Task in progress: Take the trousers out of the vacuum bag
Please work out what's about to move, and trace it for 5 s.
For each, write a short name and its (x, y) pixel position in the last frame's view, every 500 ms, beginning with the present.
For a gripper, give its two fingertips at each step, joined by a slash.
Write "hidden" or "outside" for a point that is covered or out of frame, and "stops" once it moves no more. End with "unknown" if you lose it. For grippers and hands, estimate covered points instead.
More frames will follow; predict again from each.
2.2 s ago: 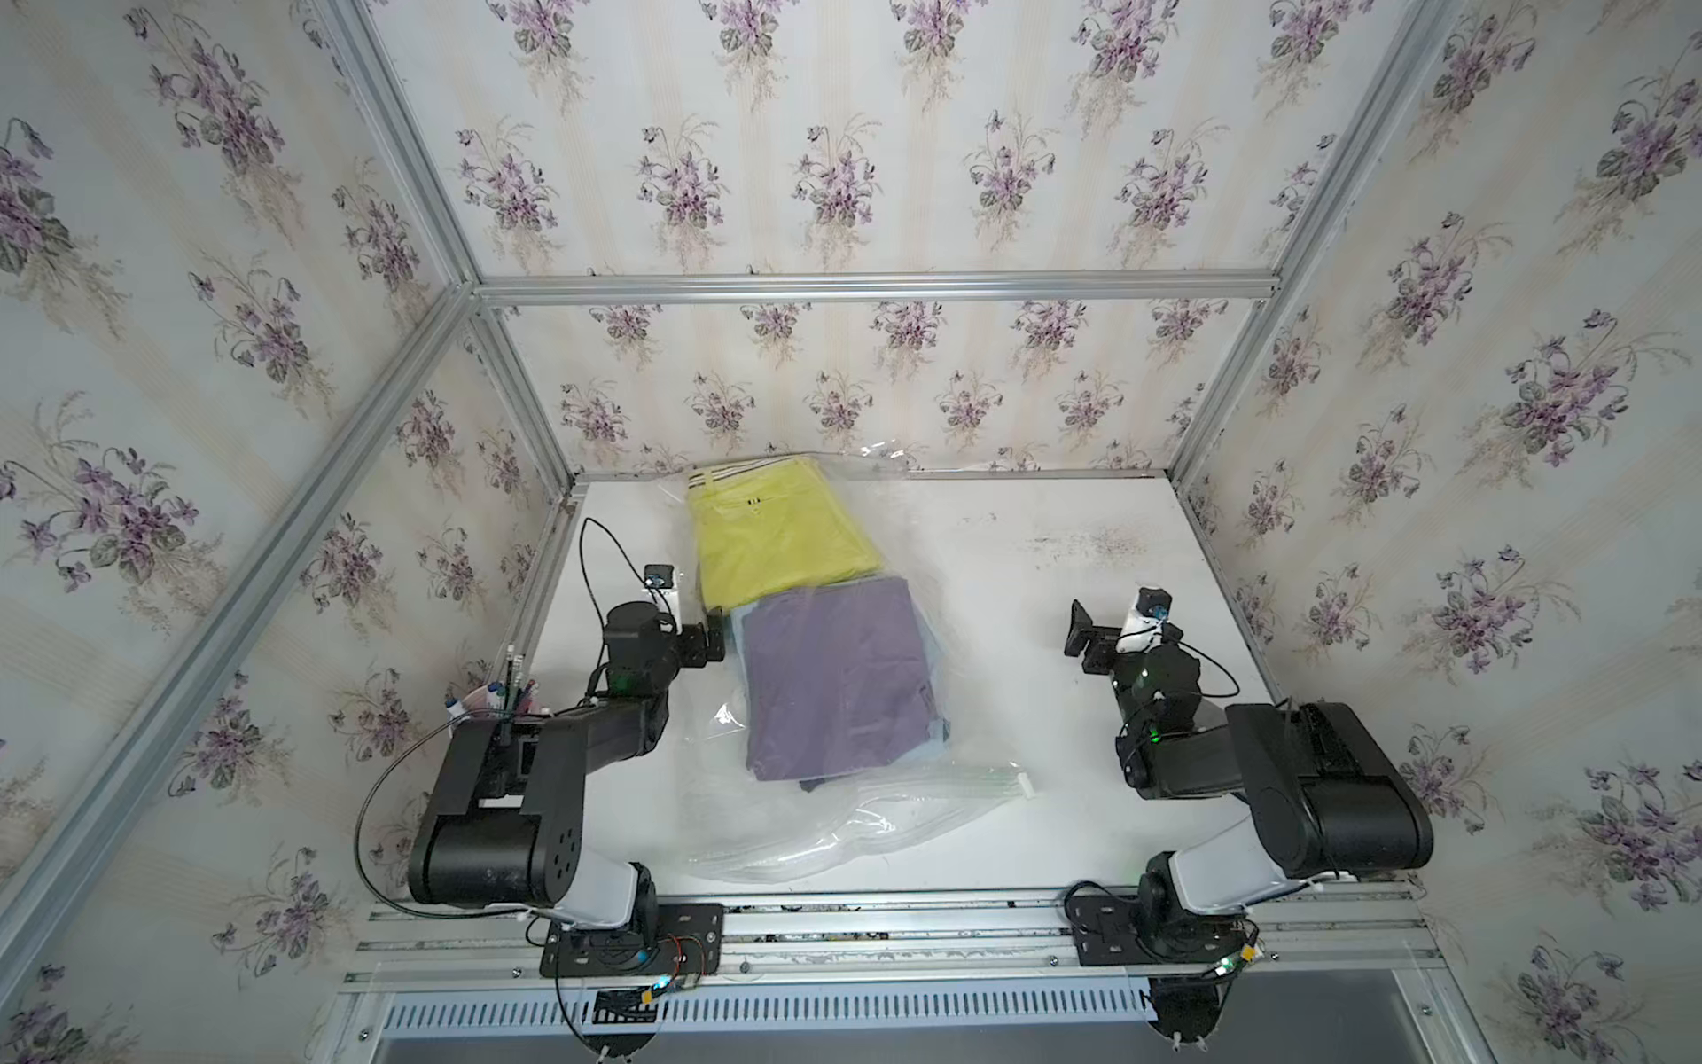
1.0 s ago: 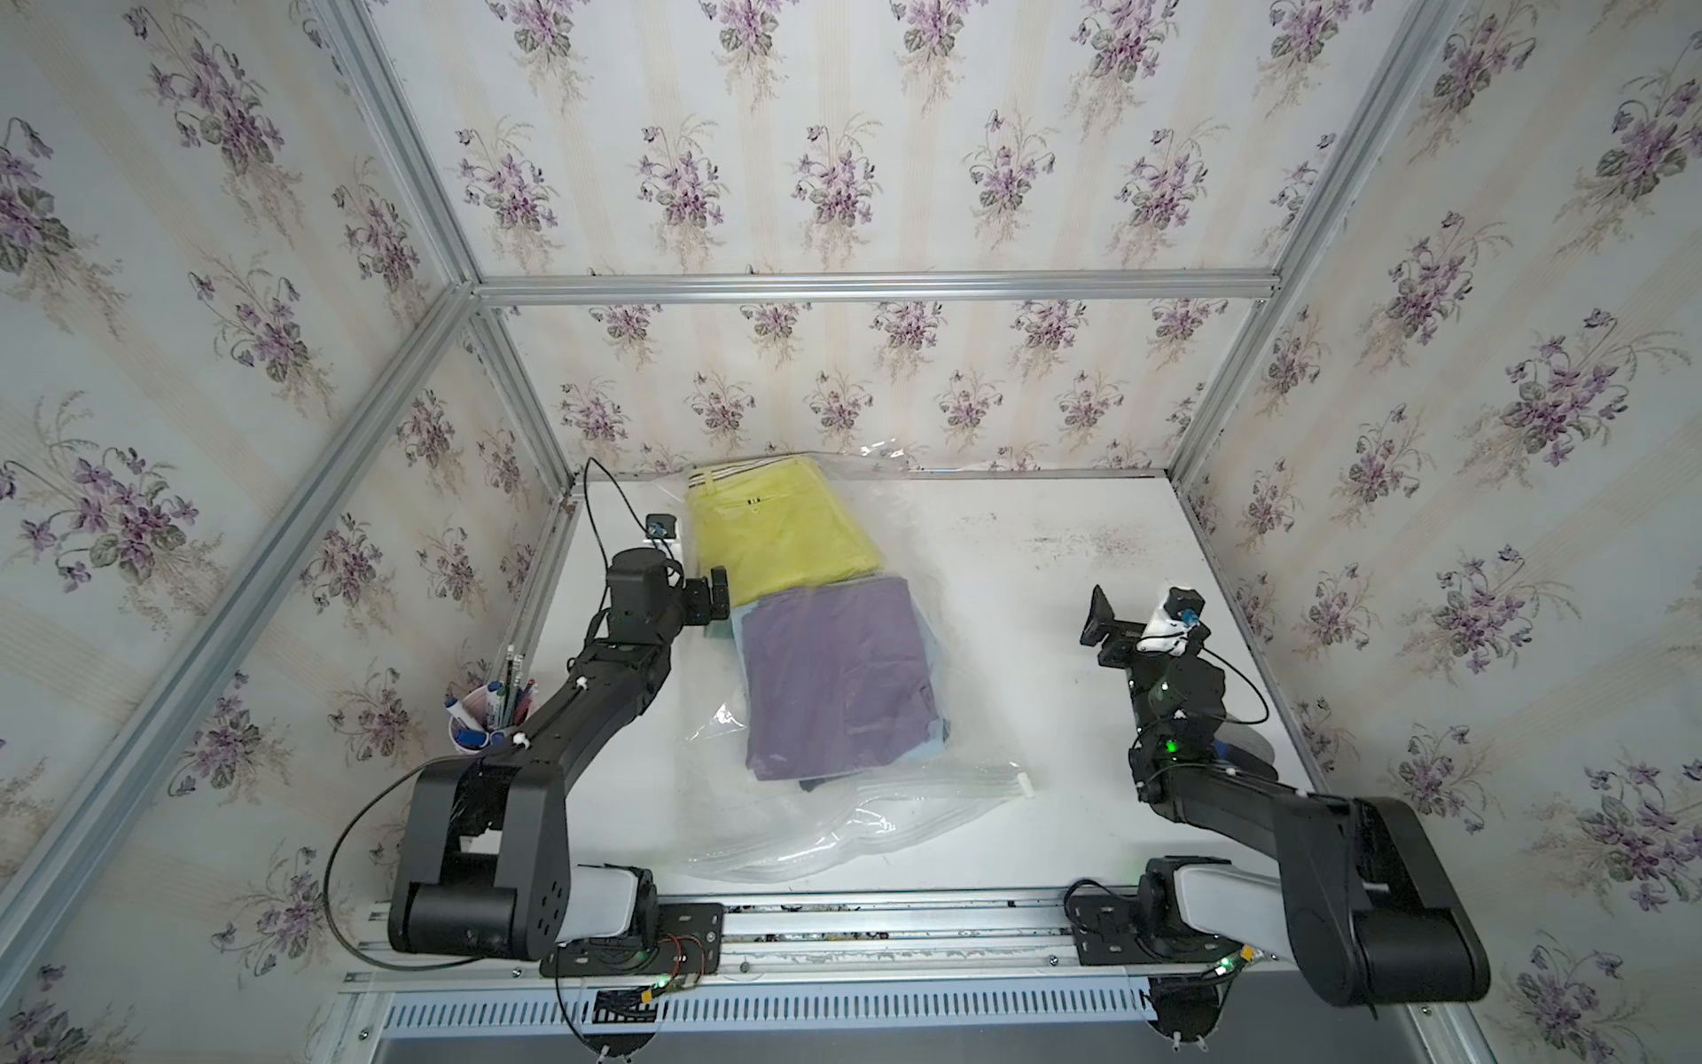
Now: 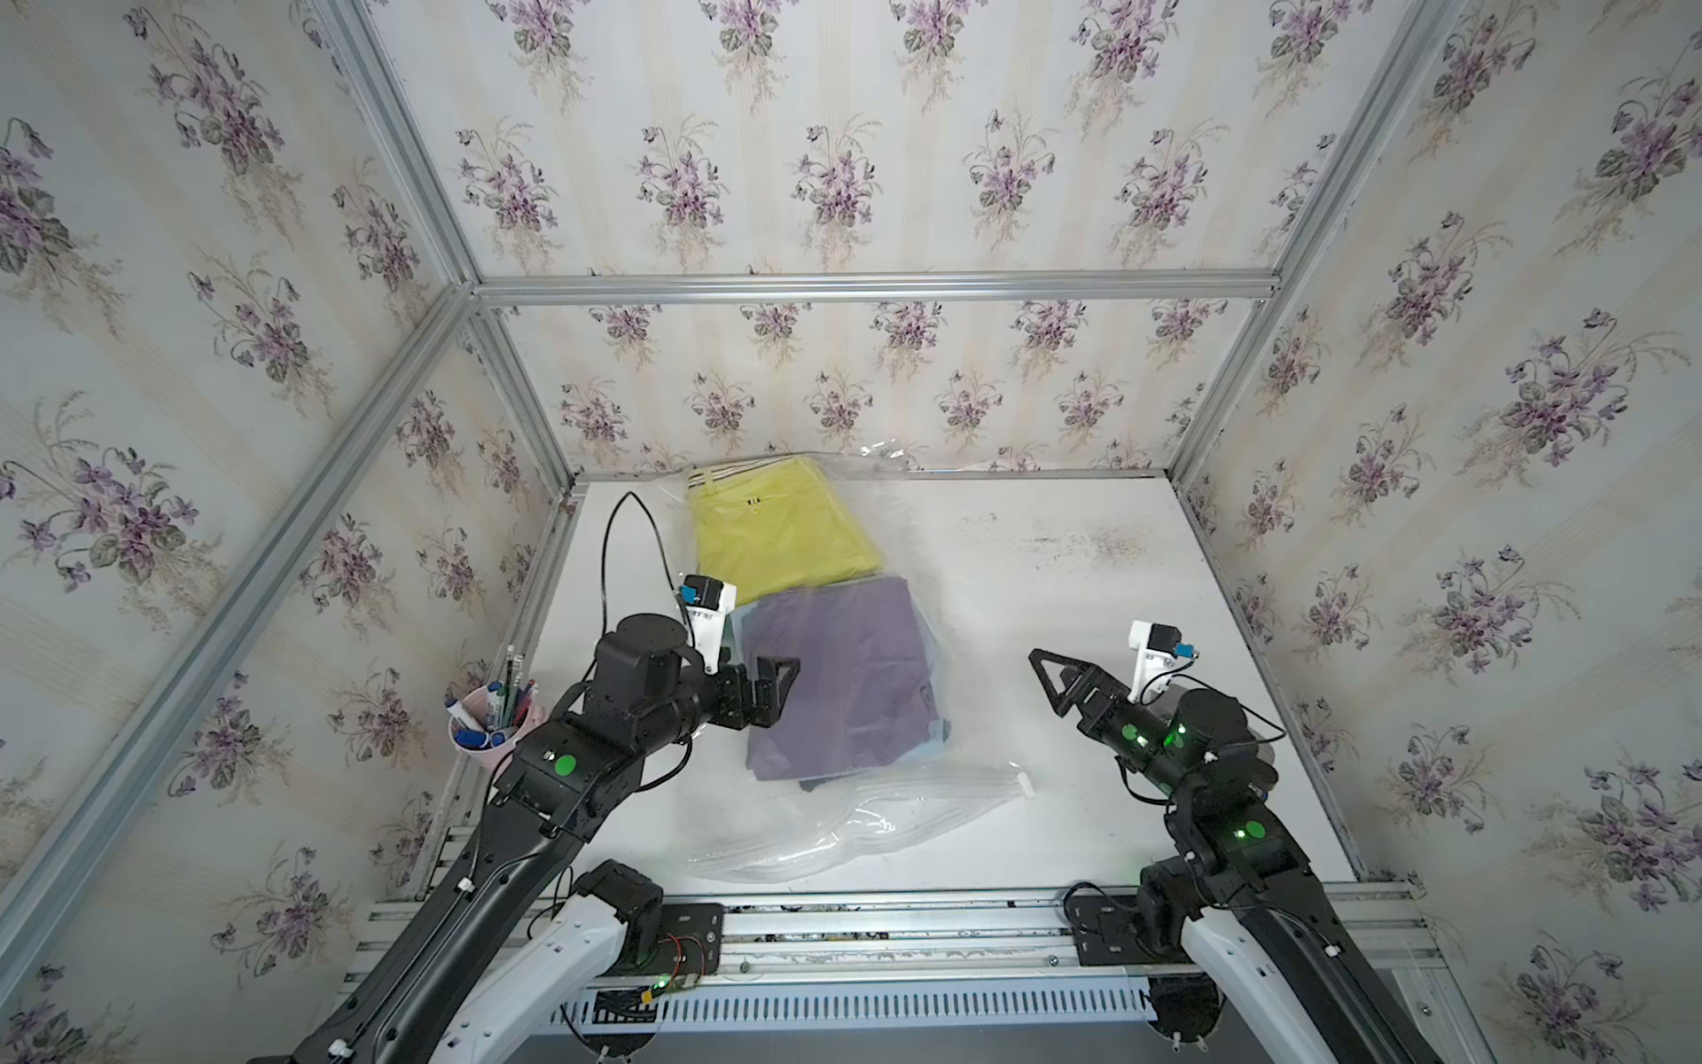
robot's left gripper: (733, 651)/(798, 663) (776, 690)/(836, 706) (784, 711)/(845, 721) (784, 705)/(847, 710) (798, 639)/(864, 644) (712, 617)/(778, 596) (666, 672)/(726, 640) (685, 688)/(707, 674) (691, 680)/(693, 678) (668, 687)/(669, 685) (657, 716)/(659, 715)
robot's right gripper: (1033, 655)/(1062, 672) (1007, 726)/(1034, 746) (1001, 745)/(1003, 745) (1006, 688)/(1008, 689) (1046, 644)/(1048, 645) (1005, 673)/(1035, 685) (996, 672)/(1023, 684) (998, 675)/(1021, 686) (993, 669)/(1013, 679) (966, 673)/(983, 682) (966, 667)/(967, 668)

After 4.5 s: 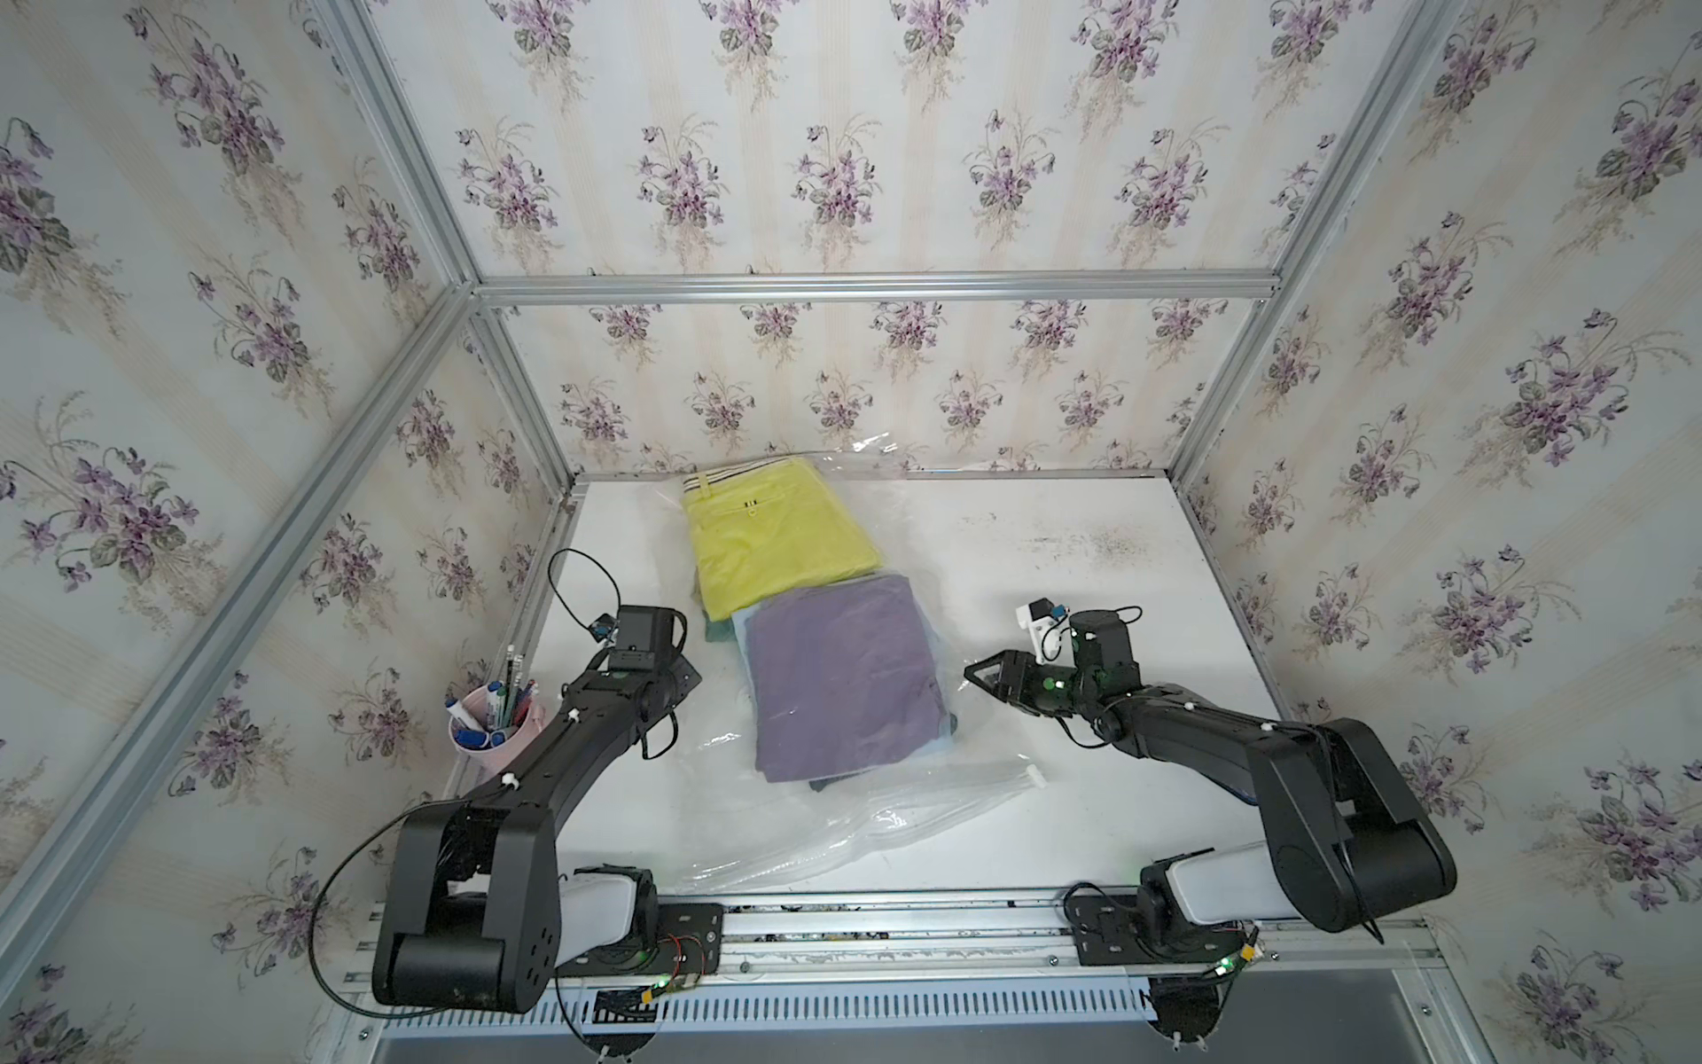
robot's left gripper: (668, 687)/(669, 685) (657, 716)/(659, 715) (677, 710)/(679, 708) (690, 695)/(691, 693) (650, 666)/(703, 621) (734, 641)/(801, 635) (822, 745)/(884, 801) (851, 771)/(912, 833) (865, 777)/(895, 804) (877, 750)/(879, 752) (861, 708)/(863, 709)
robot's right gripper: (966, 673)/(983, 682) (966, 667)/(967, 668) (923, 635)/(924, 636) (877, 570)/(878, 571) (915, 567)/(947, 579) (965, 611)/(1010, 619) (1001, 661)/(1041, 660) (1022, 705)/(1061, 703) (1024, 730)/(1056, 730) (1016, 729)/(1038, 727) (977, 740)/(998, 733)

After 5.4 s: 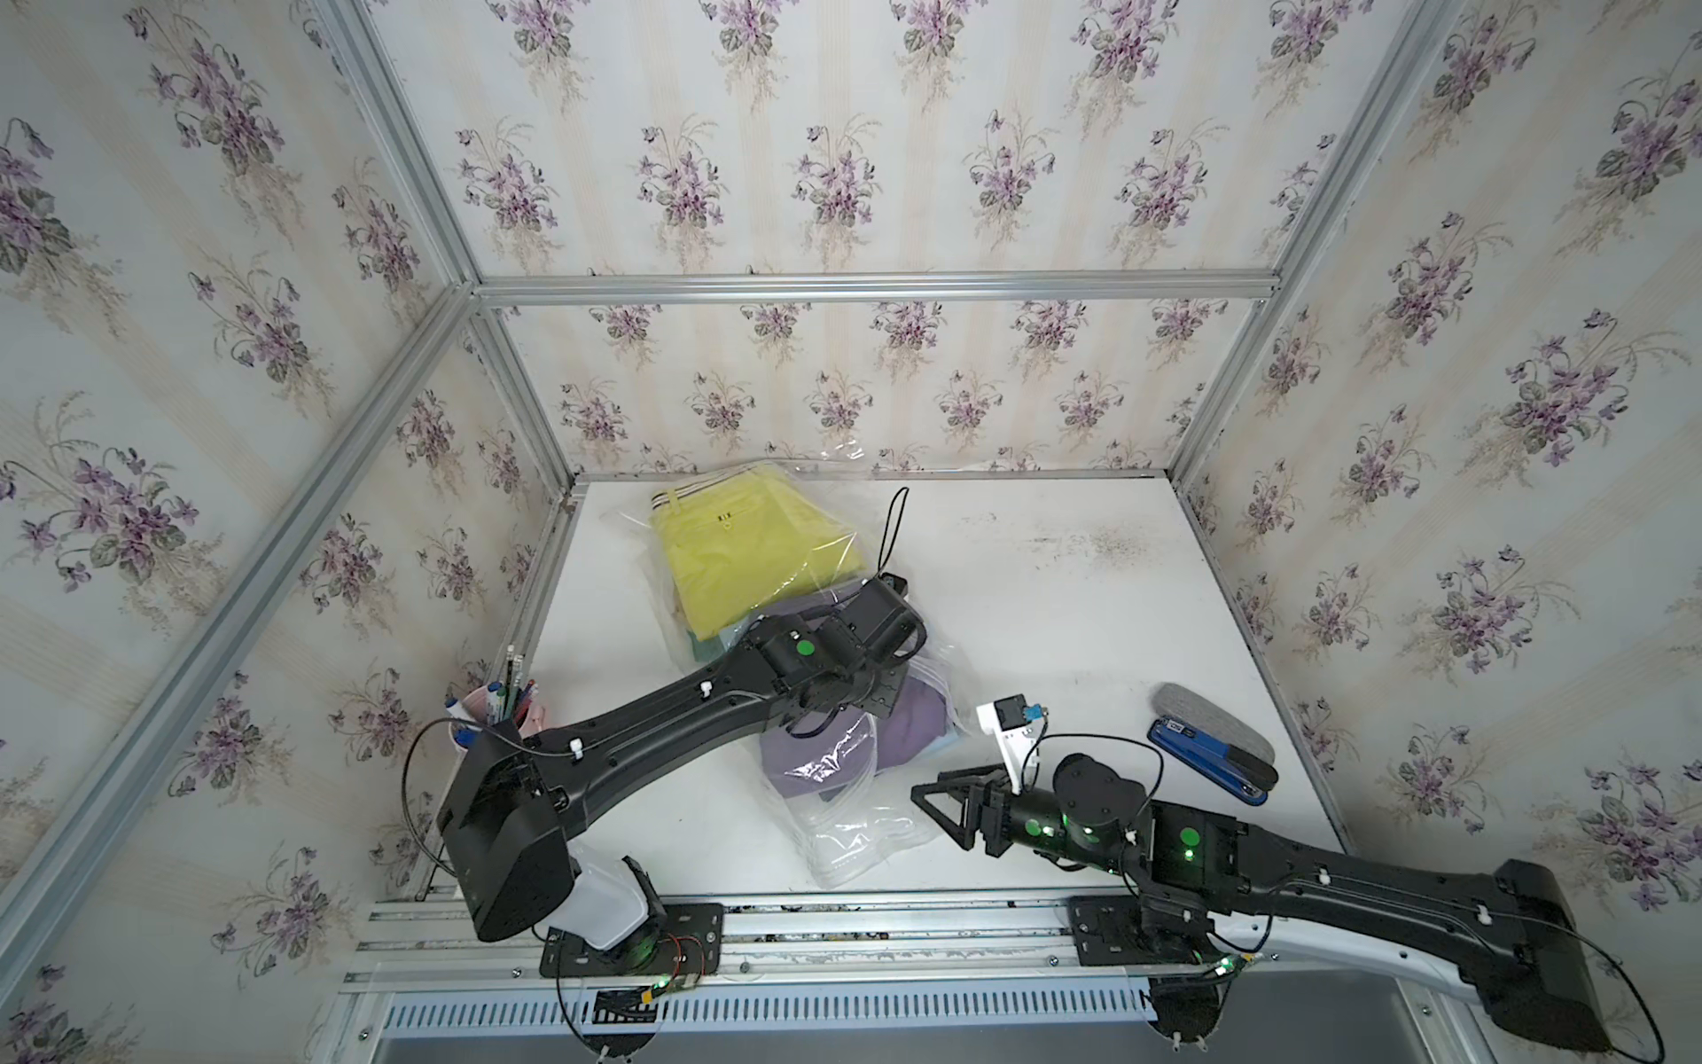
purple folded trousers: (838, 684) (838, 684) (838, 684) (839, 684) (840, 684) (856, 694) (864, 704) (867, 708) (868, 708) (874, 712) (895, 737)
robot's right gripper: (915, 790)/(939, 778) (914, 778)/(936, 781) (904, 755)/(923, 762) (895, 745)/(914, 755) (903, 730)/(913, 737) (926, 734)/(928, 735) (945, 753)/(962, 762) (939, 732)/(957, 740) (931, 713)/(951, 722) (943, 713)/(946, 714) (970, 735)/(973, 736)

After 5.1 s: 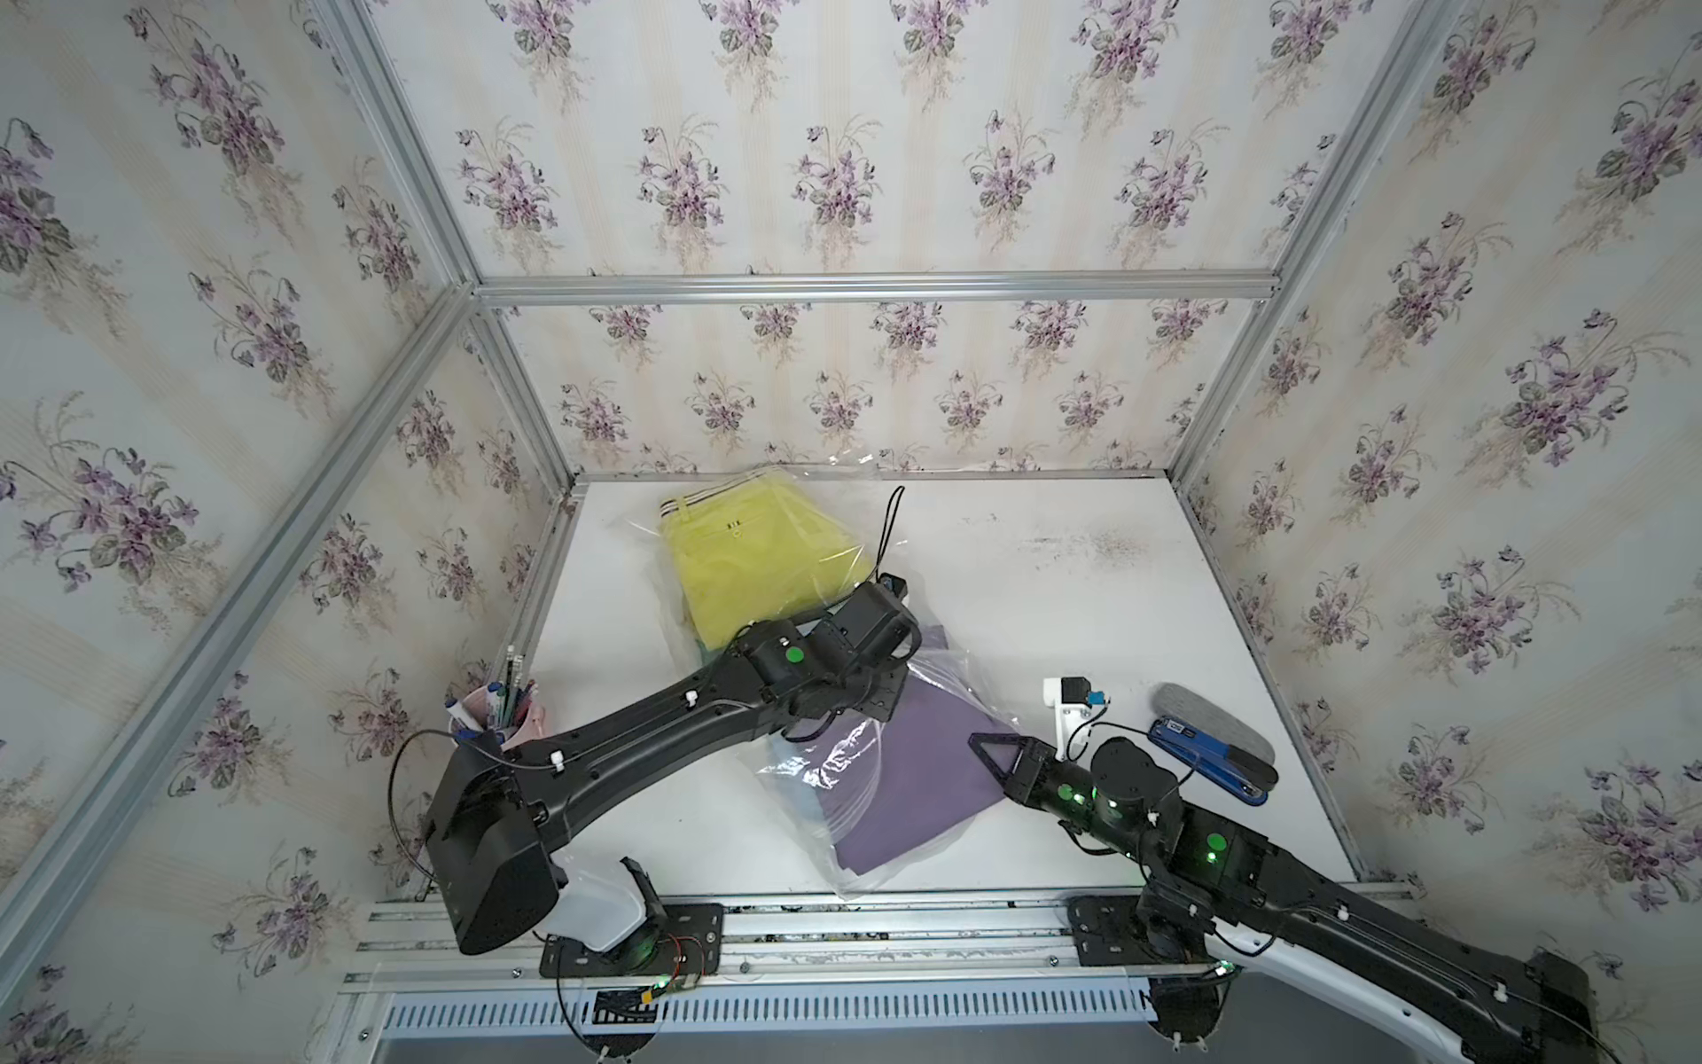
purple folded trousers: (899, 742) (900, 742) (901, 742) (902, 742) (903, 742) (904, 742) (904, 742) (904, 742) (906, 741) (912, 741) (943, 752)
robot's left gripper: (878, 673)/(885, 676) (867, 721)/(934, 779) (913, 793)/(978, 864) (894, 792)/(958, 850) (885, 810)/(940, 858) (927, 839)/(991, 902) (884, 813)/(949, 859) (860, 804)/(921, 842) (873, 807)/(892, 818) (897, 814)/(905, 820) (920, 822)/(928, 829)
robot's right gripper: (973, 738)/(976, 740) (966, 730)/(970, 732) (972, 716)/(976, 718) (980, 721)/(983, 723) (982, 717)/(986, 720) (984, 717)/(987, 720) (982, 718)/(985, 720) (978, 718)/(982, 720) (978, 718)/(982, 720) (982, 705)/(985, 707) (997, 700)/(1001, 700)

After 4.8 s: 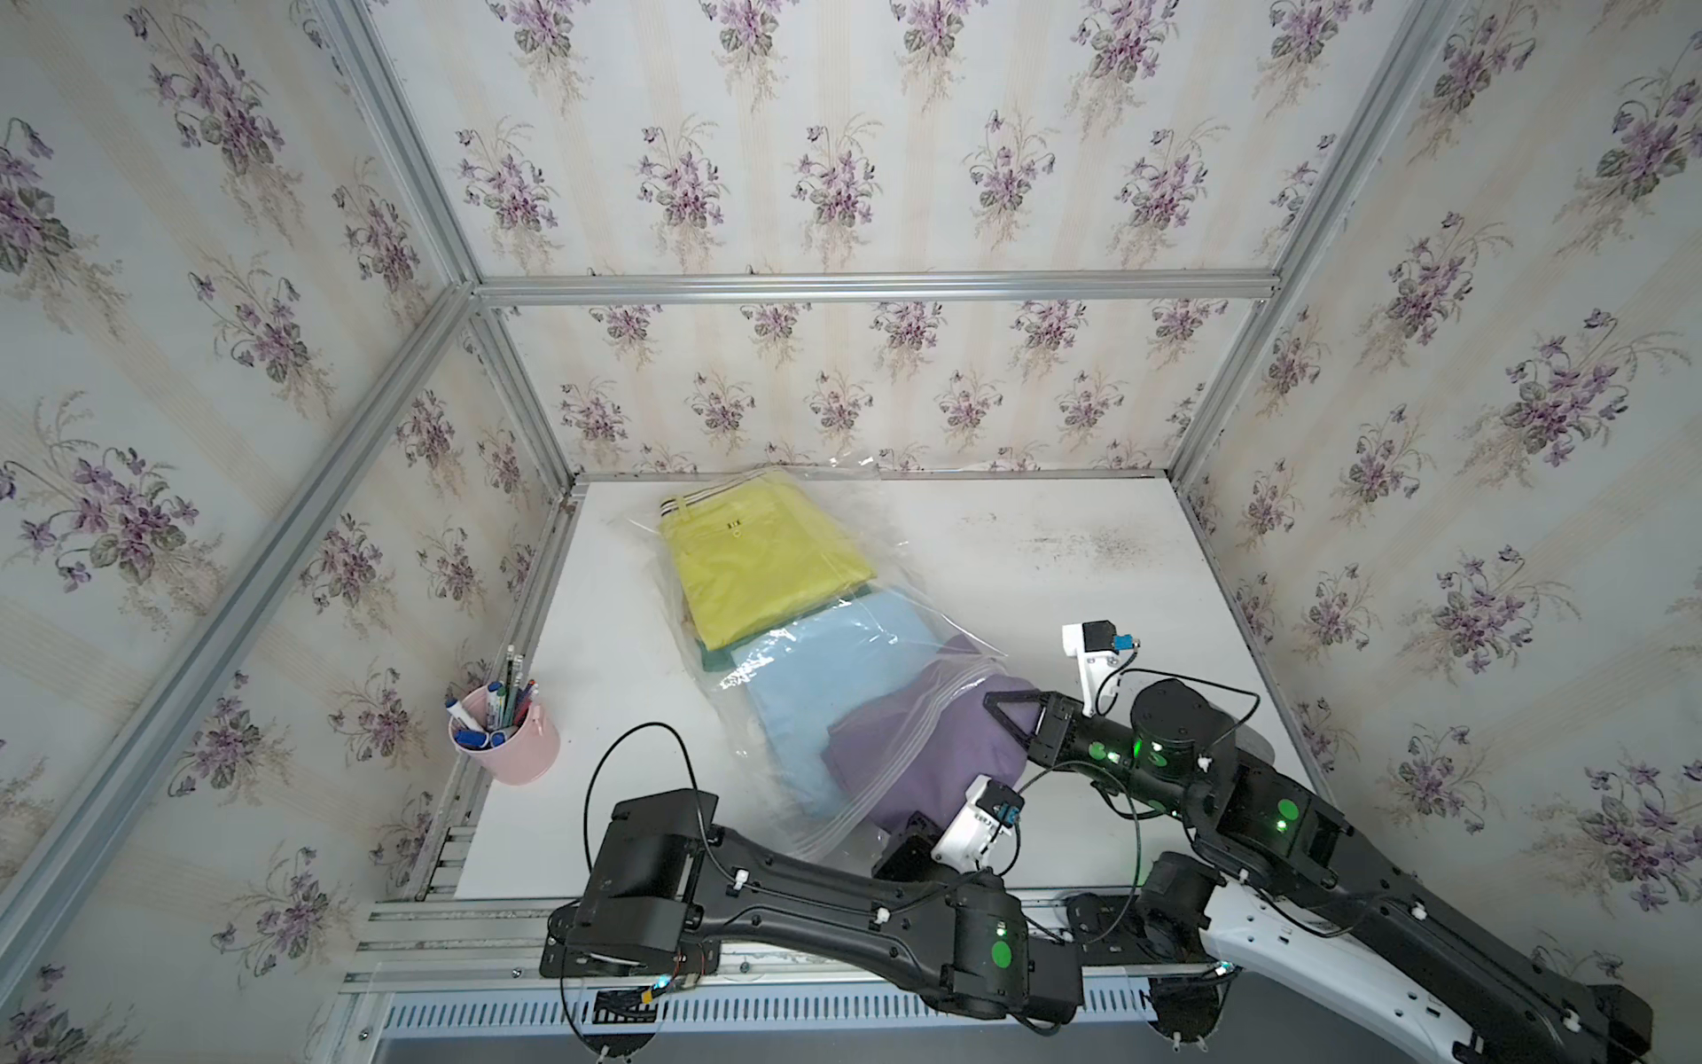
purple folded trousers: (928, 747) (966, 759) (987, 697) (990, 598) (991, 529) (1007, 504) (1004, 496) (993, 497) (1023, 529) (1046, 562) (1047, 590)
robot's left gripper: (915, 819)/(923, 825) (940, 830)/(949, 838) (962, 789)/(971, 800) (966, 647)/(976, 658) (958, 572)/(967, 581) (979, 530)/(988, 536) (987, 491)/(995, 496) (964, 485)/(971, 489) (979, 529)/(986, 533) (997, 580)/(1003, 585) (997, 618)/(1014, 632)
robot's right gripper: (988, 698)/(991, 699) (1003, 711)/(1005, 709) (1014, 692)/(1015, 687) (1002, 581)/(1005, 574) (988, 507)/(993, 503) (1017, 470)/(1021, 470) (1018, 437)/(1021, 437) (1005, 446)/(1007, 447) (1054, 491)/(1055, 494) (1088, 538)/(1088, 542) (1107, 592)/(1110, 596)

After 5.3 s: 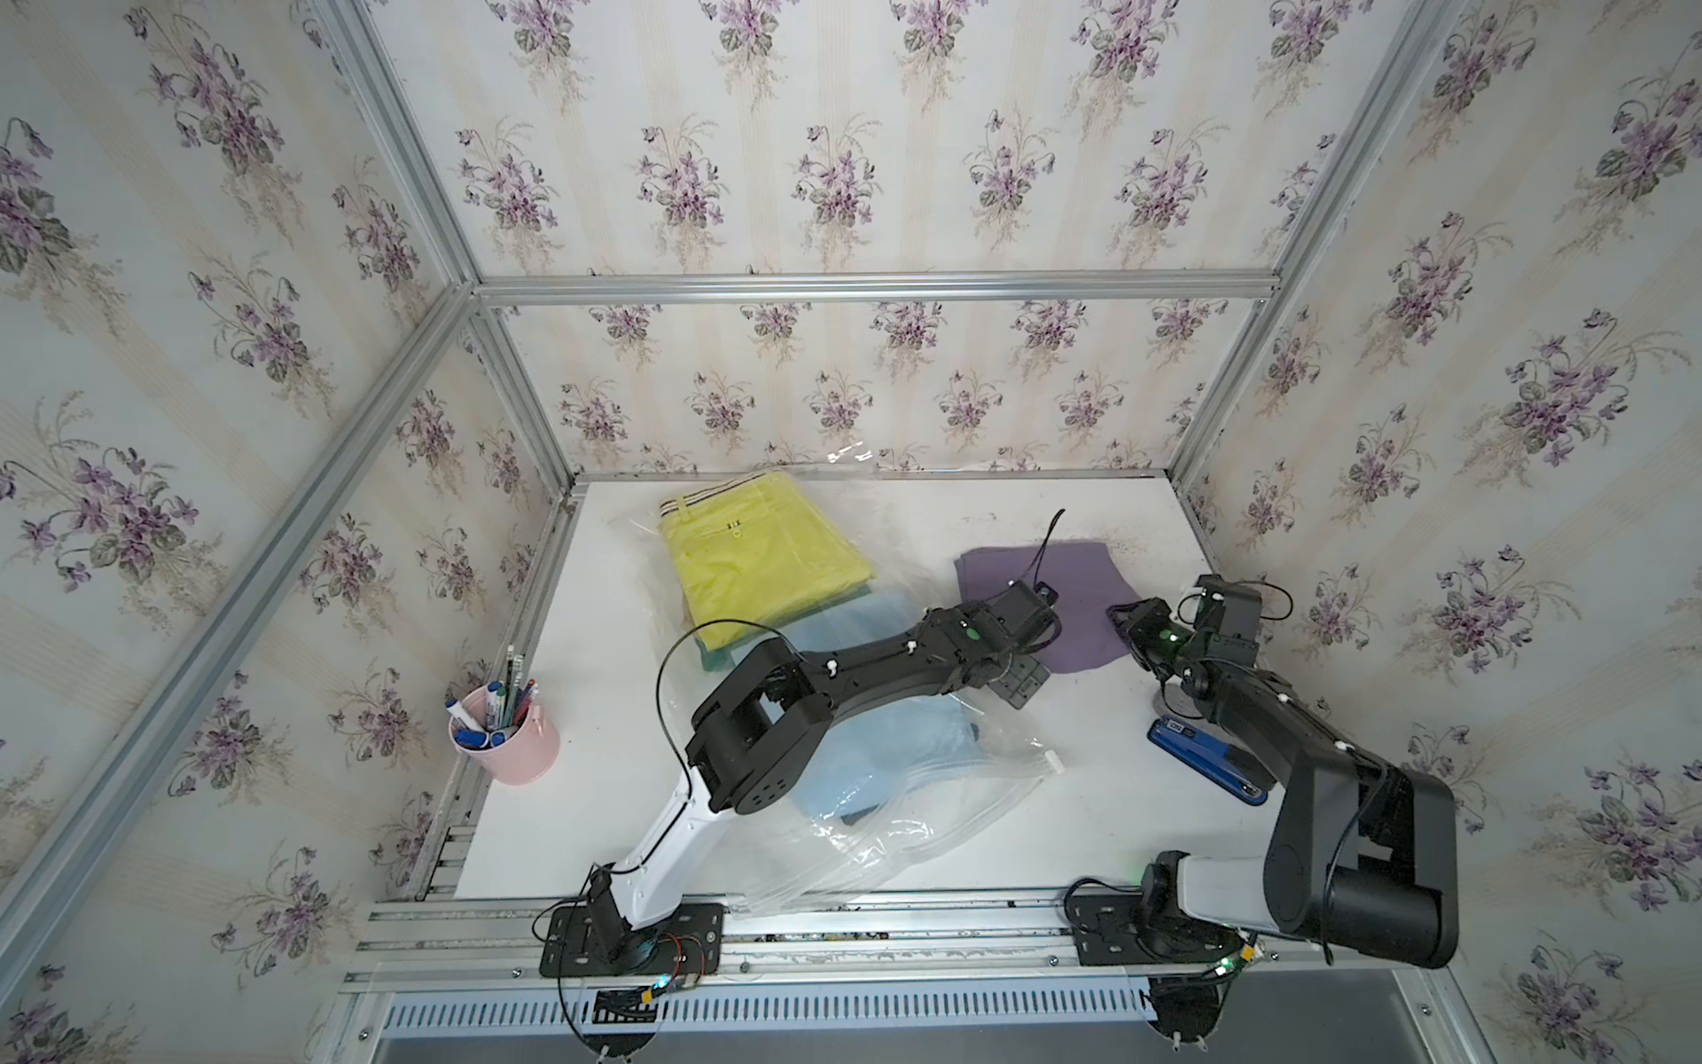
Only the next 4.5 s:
robot's left gripper: (980, 632)/(1029, 675) (959, 631)/(1020, 678) (869, 698)/(934, 738) (812, 728)/(879, 761) stops
robot's right gripper: (1110, 609)/(1120, 624) (1137, 607)/(1182, 645) (1045, 640)/(1099, 656) (1027, 678)/(1083, 695) (1025, 668)/(1063, 680) (1026, 746)/(1043, 744) (1012, 783)/(1023, 780) (996, 811)/(1008, 808) (957, 826)/(976, 825) (953, 768)/(974, 777)

